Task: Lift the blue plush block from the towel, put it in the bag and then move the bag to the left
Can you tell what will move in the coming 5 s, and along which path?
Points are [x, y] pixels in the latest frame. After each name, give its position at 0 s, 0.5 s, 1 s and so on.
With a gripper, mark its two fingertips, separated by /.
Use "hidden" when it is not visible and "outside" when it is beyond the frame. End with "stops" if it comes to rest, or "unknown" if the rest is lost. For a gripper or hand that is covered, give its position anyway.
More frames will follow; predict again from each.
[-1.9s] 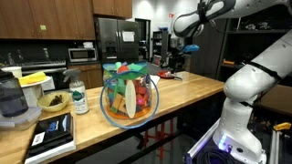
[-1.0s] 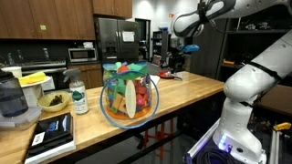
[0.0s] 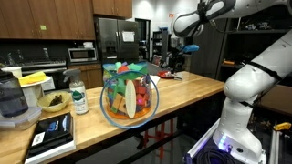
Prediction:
gripper: [180, 72]/[173, 74] [180, 72]/[173, 74] [180, 72]/[173, 74] [177, 71]/[169, 73] [168, 66]/[159, 68] [163, 63]/[155, 66] [163, 63]/[154, 66] [161, 63]/[153, 66] [154, 59]/[145, 61] [152, 58]/[143, 60] [151, 58]/[142, 60]

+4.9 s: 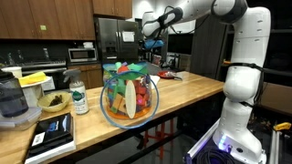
gripper: [151, 58]/[142, 60] [148, 59]/[139, 60] [147, 59]/[138, 61] [147, 61]/[138, 64] [147, 72]/[139, 74] [145, 77]/[137, 79] [143, 78]/[134, 79] [143, 79]/[134, 80] [141, 80]/[133, 80] [139, 80]/[134, 80] [139, 79]/[134, 79]

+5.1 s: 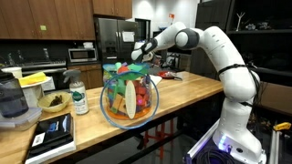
blue plush block: hidden hidden hidden [135, 65] [135, 62] [134, 60] [134, 55] [133, 51] [127, 52] [122, 54] [119, 55]
gripper: [139, 79]/[134, 79] [138, 75]/[134, 75] [138, 69]/[134, 69] [139, 64]/[135, 64] [139, 60]/[135, 61] [138, 59]/[134, 59] [138, 53]/[133, 54] [138, 48]/[132, 48] [130, 50]/[124, 50] [126, 52]/[120, 52] [125, 54]/[118, 53]

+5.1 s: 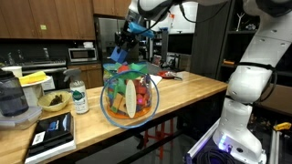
blue plush block: [119, 55] [120, 59] [119, 65] stops
gripper: [125, 54]/[118, 53] [126, 58]/[120, 57] [132, 59]/[120, 57] [135, 58]/[123, 55] [140, 56]/[129, 54] [151, 55]/[141, 53] [161, 59]/[152, 56] [167, 62]/[158, 60] [165, 65]/[157, 64] [163, 67]/[155, 67] [161, 69]/[152, 70]

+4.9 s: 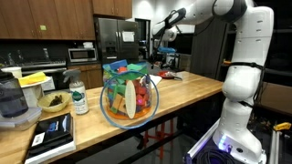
blue plush block: [119, 65] [119, 65] [118, 65] [117, 66] [112, 67] [108, 69] [108, 69] [108, 69] [106, 69] [103, 70] [97, 71]
clear bag of toy blocks: [128, 92] [128, 92] [128, 92] [126, 93] [123, 95] [119, 97] [119, 97] [119, 97] [117, 98] [115, 99] [110, 101]
gripper: [161, 69]/[153, 69] [156, 71]/[147, 71] [153, 76]/[143, 76] [151, 78]/[141, 79] [148, 80]/[137, 81] [144, 81]/[133, 82] [147, 81]/[136, 82] [150, 83]/[138, 84] [150, 83]/[138, 84] [146, 83]/[134, 83] [139, 82]/[127, 82]

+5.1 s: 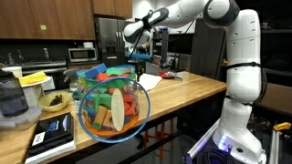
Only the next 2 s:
gripper: [138, 82]/[126, 82] [134, 82]/[122, 82] [134, 78]/[122, 77] [142, 75]/[131, 74] [148, 74]/[138, 73]

